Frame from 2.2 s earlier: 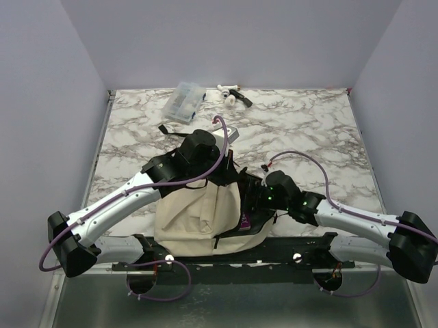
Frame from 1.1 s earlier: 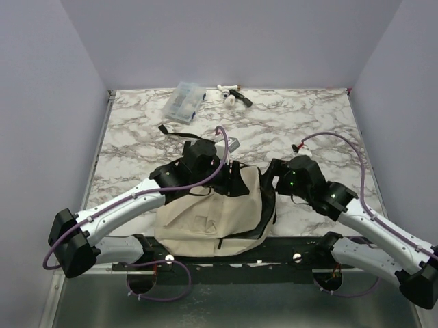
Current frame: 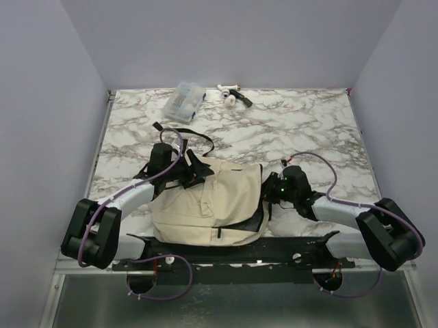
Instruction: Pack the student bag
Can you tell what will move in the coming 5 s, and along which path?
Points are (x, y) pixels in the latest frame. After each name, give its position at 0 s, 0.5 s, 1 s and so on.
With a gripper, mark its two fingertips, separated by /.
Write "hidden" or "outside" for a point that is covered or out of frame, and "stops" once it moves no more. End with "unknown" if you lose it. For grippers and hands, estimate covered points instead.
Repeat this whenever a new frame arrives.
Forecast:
beige backpack: (209, 203) (203, 201) (205, 200) (209, 194) (214, 182) (219, 171) stops
robot's left gripper: (204, 179)/(213, 172) (182, 182)/(197, 173) (182, 223)/(190, 204) (191, 212)/(198, 191) (193, 180)/(201, 161) (180, 185)/(193, 173) (195, 191)/(208, 184) (180, 191)/(197, 181) (173, 196)/(190, 184) (173, 199)/(189, 186) (181, 200)/(196, 185)
robot's right gripper: (251, 193)/(252, 194) (244, 179)/(246, 180) (246, 181)/(247, 182) (248, 180)/(250, 180) (249, 184)/(254, 185) (269, 183)/(282, 187) (249, 181)/(260, 182) (210, 196)/(221, 202) (205, 194)/(214, 201) (207, 199)/(207, 199) (207, 204)/(207, 204)

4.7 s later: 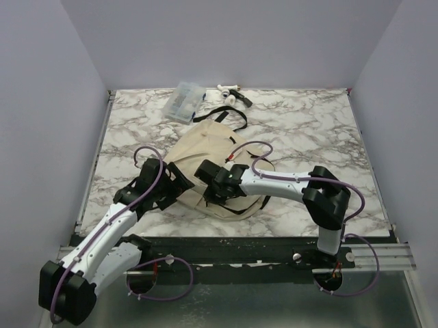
beige backpack: (219, 171) (219, 171) (218, 170) (218, 170) (218, 170) (217, 170) (216, 169) (206, 167) stops
robot's left gripper: (176, 198)/(193, 185) (183, 199)/(196, 186) (183, 191)/(183, 191) (168, 183)/(168, 183) (182, 199)/(191, 188) (212, 214)/(220, 202) (209, 201)/(209, 201) (179, 199)/(183, 194) (197, 217)/(209, 207) (215, 207)/(232, 215) (216, 204)/(229, 214)
robot's right gripper: (208, 200)/(208, 200) (208, 205)/(208, 205) (216, 207)/(216, 207) (231, 211)/(231, 211) (230, 211)/(230, 211) (227, 211)/(227, 211) (232, 212)/(232, 212) (243, 207)/(243, 207) (238, 209)/(238, 209) stops

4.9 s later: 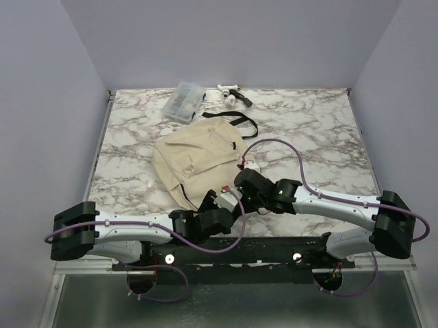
beige backpack: (205, 167) (202, 168) (200, 170) (199, 173) stops
robot's left gripper: (215, 203)/(230, 215) (216, 207)/(216, 207) (195, 203)/(195, 203) (184, 203)/(184, 203) (190, 206)/(195, 206) (212, 200)/(229, 208) (222, 206)/(230, 208) (227, 217)/(230, 218) stops
robot's right gripper: (236, 207)/(236, 207) (239, 207)/(239, 207) (253, 194)/(253, 194) (262, 183)/(262, 183) (252, 187)/(265, 188) (243, 200)/(257, 207) (246, 195)/(253, 205) (245, 198)/(247, 202) (245, 196)/(248, 200) (246, 200)/(246, 200) (243, 187)/(243, 187)

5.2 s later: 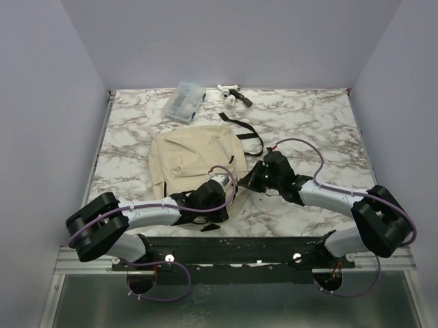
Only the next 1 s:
robot's left gripper: (228, 217)/(228, 217) (228, 217)/(228, 217) (229, 193)/(240, 199)
robot's right gripper: (239, 182)/(239, 182) (243, 177)/(243, 177) (251, 155)/(270, 158)

